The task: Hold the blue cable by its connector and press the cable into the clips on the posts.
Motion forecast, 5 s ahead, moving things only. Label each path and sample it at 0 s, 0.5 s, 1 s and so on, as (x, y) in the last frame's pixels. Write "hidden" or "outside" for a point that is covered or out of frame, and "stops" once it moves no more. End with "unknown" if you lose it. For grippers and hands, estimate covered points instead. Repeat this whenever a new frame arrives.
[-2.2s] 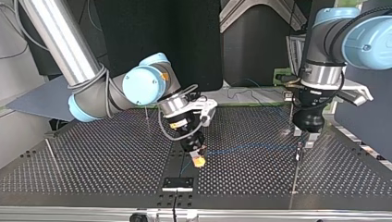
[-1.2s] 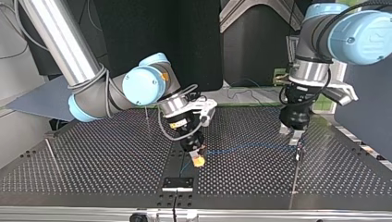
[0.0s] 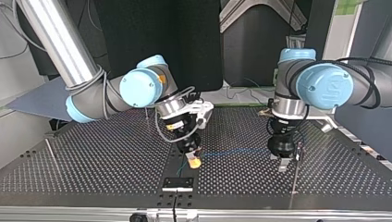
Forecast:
blue cable: (242, 150) (242, 148) (242, 147) (241, 138) (244, 127) (250, 115) (250, 107) (246, 100) (241, 95) (234, 91) (229, 86)
robot's left gripper: (279, 164) (278, 162) (276, 156) (267, 145) (252, 132) (242, 120) (237, 115) (227, 102) (215, 97) (208, 89) (205, 82)
robot's right gripper: (197, 158) (197, 158) (199, 157) (193, 146) (186, 132) (185, 120) (180, 112) (172, 106) (169, 92) (163, 75) (155, 66)

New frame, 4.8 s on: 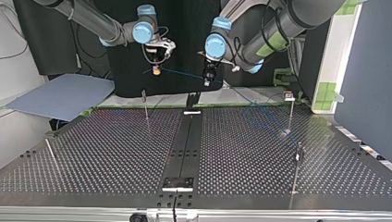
blue cable: (230, 88) (226, 85) (221, 84) (219, 82) (220, 87) (219, 92) (216, 99) (211, 103) (210, 105) (210, 107) (209, 111)
robot's left gripper: (207, 85) (201, 78) (190, 74) (178, 70) (170, 79) (165, 79) (156, 91) (156, 91) (155, 90) (158, 94) (160, 100)
robot's right gripper: (158, 69) (148, 63) (137, 71) (129, 77) (125, 78) (123, 82) (117, 86) (108, 86) stops

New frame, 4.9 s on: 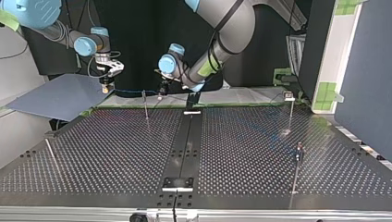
blue cable: (209, 110) (207, 115) (206, 117) (204, 118) (203, 119) (203, 117) (204, 111) stops
robot's left gripper: (160, 99) (163, 107) (163, 102) (165, 107) (169, 110) (166, 108) (155, 95) (149, 87) (148, 89) (147, 87) (148, 86)
robot's right gripper: (109, 89) (106, 91) (107, 92) (102, 94) (99, 97) stops

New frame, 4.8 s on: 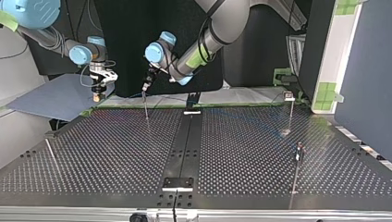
blue cable: (204, 108) (204, 108) (204, 108) (204, 108) (204, 108) (204, 108) (203, 108) (198, 109) (196, 109) stops
robot's left gripper: (147, 87) (148, 87) (151, 88) (156, 81) (159, 75) (162, 74) (170, 67) (179, 58) (188, 51) stops
robot's right gripper: (100, 97) (100, 98) (99, 98) (100, 98) (98, 97) (99, 97) (99, 99) (94, 106) (91, 113) stops

